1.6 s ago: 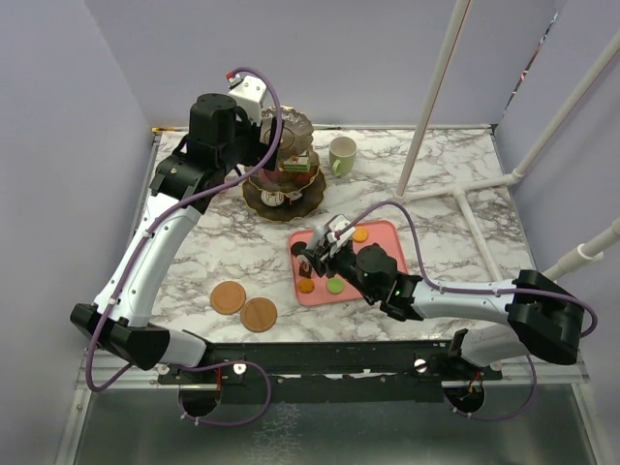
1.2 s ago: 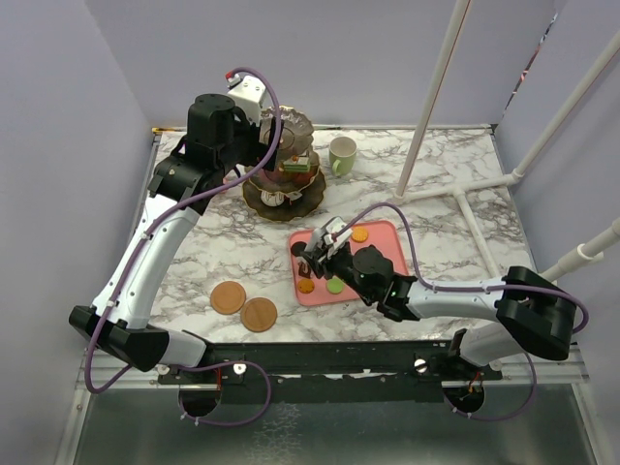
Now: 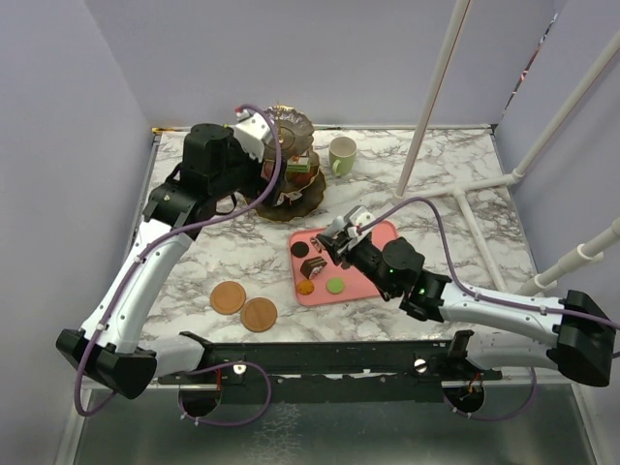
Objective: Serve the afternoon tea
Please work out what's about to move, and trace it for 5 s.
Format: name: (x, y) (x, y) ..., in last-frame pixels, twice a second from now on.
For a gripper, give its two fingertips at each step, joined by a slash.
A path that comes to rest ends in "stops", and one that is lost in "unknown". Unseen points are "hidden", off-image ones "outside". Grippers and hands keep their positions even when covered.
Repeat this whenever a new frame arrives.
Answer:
metal serving tongs: (327, 235) (341, 243) (351, 250) (343, 251) (334, 252) (326, 254) (325, 238) (325, 228) (311, 239) (305, 245) (304, 246)
robot's left gripper: (255, 162)/(288, 183) (285, 239)/(297, 270) (307, 245)/(313, 272) (307, 238)/(314, 262) (292, 225)/(301, 247) (283, 220)/(296, 242) (268, 210)/(287, 231) (252, 200)/(277, 219) (239, 188)/(267, 203) (236, 185)/(264, 200) (235, 184)/(263, 199)
robot's right gripper: (319, 233)/(327, 226) (342, 246)/(350, 240) (347, 246)/(355, 241) (352, 249)/(361, 245) (349, 252)/(357, 248) (326, 250)/(335, 246) (323, 228)/(331, 224) (322, 216)/(330, 213) (299, 232)/(308, 227) (298, 232)/(314, 224) (296, 234)/(316, 227)

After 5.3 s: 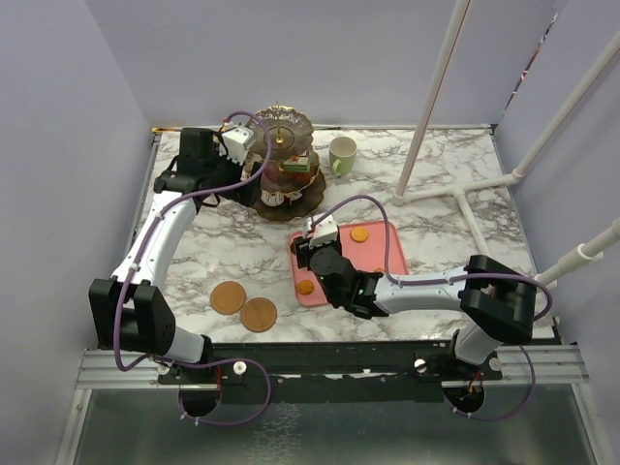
chocolate cake slice: hidden hidden (309, 214) (293, 179) (289, 180) (287, 179) stops
metal serving tongs: (303, 247) (309, 230) (315, 213) (302, 170) (296, 170) (293, 170) (295, 169) (297, 168) (313, 174) (334, 194) (345, 199)
robot's left gripper: (233, 179)/(261, 194) (233, 176)/(261, 190) (229, 168)/(258, 182) (207, 155)/(238, 165) (201, 155)/(232, 164) (199, 155)/(230, 163) (202, 155)/(233, 164) (204, 152)/(235, 161) (223, 123)/(250, 135) (267, 117)/(283, 130) (277, 115)/(290, 133)
robot's right gripper: (298, 239)/(318, 233) (308, 241)/(319, 237) (316, 225)/(328, 219) (290, 167)/(300, 160) (283, 170)/(292, 161) (285, 167)/(292, 159) (282, 171)/(293, 158) (284, 166)/(296, 152) (302, 175)/(316, 160) (325, 195)/(339, 181) (333, 200)/(347, 187)

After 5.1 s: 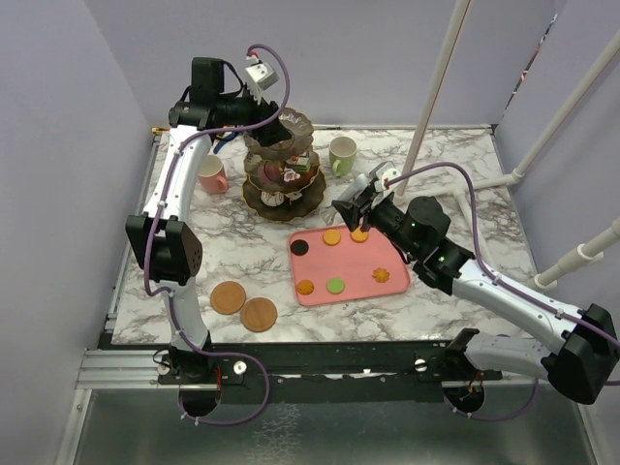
chocolate cake slice: (291, 175) (288, 177) (285, 178) (290, 176) (298, 172) (301, 172) (302, 173) (302, 173) (303, 174) (303, 174) (297, 170)
metal serving tongs: (346, 200) (349, 204) (351, 207) (355, 212) (357, 217) (356, 219) (361, 221) (367, 223) (370, 223) (367, 222) (363, 223)
robot's left gripper: (277, 116)/(290, 134) (284, 131)/(286, 135) (283, 130)/(283, 130) (282, 131)/(282, 131) (281, 128)/(281, 128) (273, 129)/(295, 129) (260, 126)/(289, 132) (279, 133)/(294, 142) (291, 132)/(293, 133) (286, 135)/(287, 135) (282, 135)/(282, 135)
robot's right gripper: (334, 200)/(348, 188) (339, 200)/(353, 189) (342, 203)/(355, 193) (345, 211)/(358, 202) (350, 217)/(363, 209) (347, 217)/(361, 209) (354, 218)/(368, 210) (362, 217)/(377, 210) (370, 217)/(385, 212) (363, 218)/(379, 213) (356, 216)/(372, 211)

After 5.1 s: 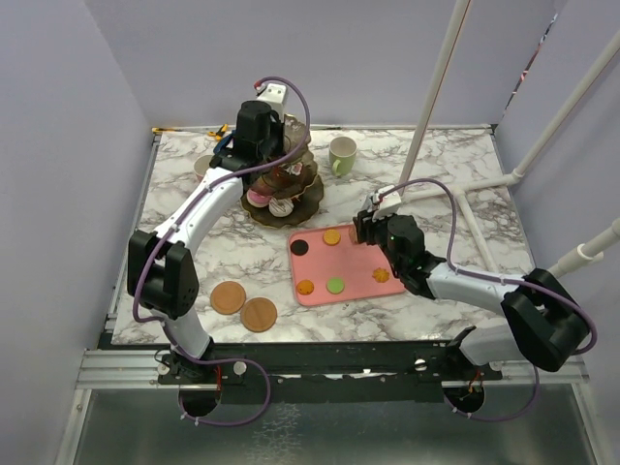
round orange biscuit: (356, 234) (356, 234) (337, 204) (319, 174) (293, 185) (286, 185) stops
metal serving tongs: (362, 223) (360, 222) (344, 190) (328, 158) (298, 168) (294, 170) (295, 172) (298, 176) (301, 179) (327, 201) (336, 222)
robot's left gripper: (280, 135)/(280, 135) (259, 124)/(294, 127) (246, 127)/(284, 131) (200, 119)/(238, 117) (197, 120)/(235, 119) (201, 125)/(239, 124) (202, 125)/(240, 124) (202, 124)/(240, 124) (202, 123)/(240, 122) (208, 125)/(245, 125) (225, 128)/(259, 132)
robot's right gripper: (356, 217)/(372, 211) (355, 216)/(368, 211) (354, 211)/(367, 205) (317, 156)/(331, 148) (288, 170)/(300, 160) (284, 168)/(297, 159) (282, 168)/(294, 160) (284, 176)/(298, 167) (284, 173)/(297, 163) (315, 191)/(328, 180) (330, 220)/(343, 211)

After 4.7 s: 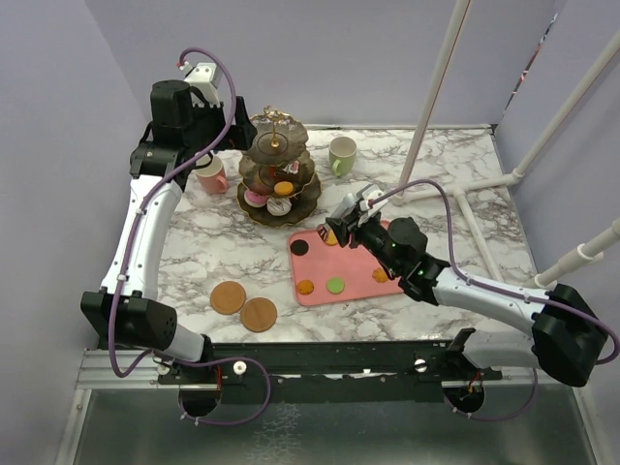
round orange biscuit: (331, 236) (331, 236) (330, 237) (313, 221) (296, 205) (279, 189) (272, 184) (265, 180) stops
metal serving tongs: (336, 219) (336, 225) (334, 226) (319, 209) (303, 193) (288, 176) (280, 176) (272, 175) (278, 178) (286, 182) (304, 196)
robot's left gripper: (220, 127)/(255, 130) (225, 128)/(259, 132) (224, 127)/(258, 132) (224, 127)/(258, 132) (225, 126)/(259, 131) (223, 126)/(257, 130) (220, 123)/(256, 129) (219, 125)/(254, 131) (221, 127)/(256, 134) (224, 128)/(258, 136) (246, 110)/(274, 127)
robot's right gripper: (327, 217)/(340, 208) (327, 223)/(340, 215) (326, 224)/(340, 215) (325, 220)/(338, 212) (320, 204)/(333, 195) (278, 176)/(290, 165) (264, 179)/(276, 169) (262, 171)/(274, 163) (262, 172)/(277, 163) (266, 176)/(282, 166) (304, 199)/(317, 188)

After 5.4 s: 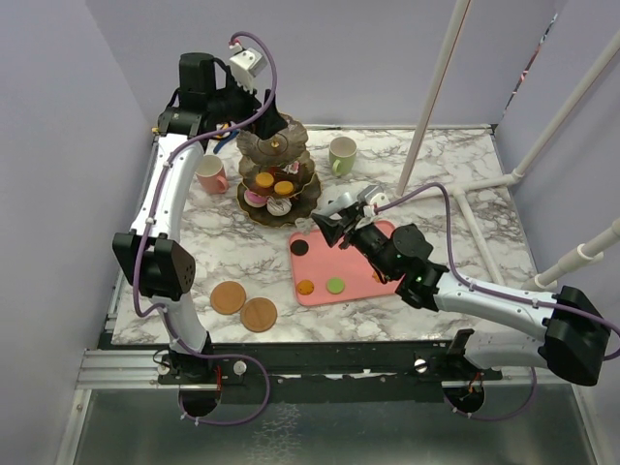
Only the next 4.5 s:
round orange biscuit: (284, 188) (284, 187) (290, 187) (294, 185) (295, 181) (294, 176) (294, 172) stops
round black cookie: (299, 248) (299, 248) (299, 248) (299, 248) (299, 248) (299, 248) (298, 247) (297, 246) (301, 240) (305, 233)
metal serving tongs: (324, 214) (326, 215) (332, 218) (333, 225) (326, 233) (310, 235) (303, 234) (303, 233) (307, 228) (311, 221)
robot's left gripper: (261, 105)/(286, 123) (270, 106)/(283, 116) (282, 106)/(293, 115) (277, 109)/(291, 115) (260, 112)/(277, 114) (259, 112)/(275, 110) (245, 110)/(281, 107) (233, 107)/(273, 107) (229, 106)/(269, 107) (225, 102)/(266, 103)
robot's right gripper: (313, 213)/(326, 203) (318, 214)/(331, 204) (324, 216)/(337, 207) (328, 222)/(340, 213) (318, 235)/(329, 226) (302, 236)/(313, 226) (293, 233)/(304, 223) (293, 236)/(306, 225) (297, 229)/(309, 220) (303, 225)/(313, 215)

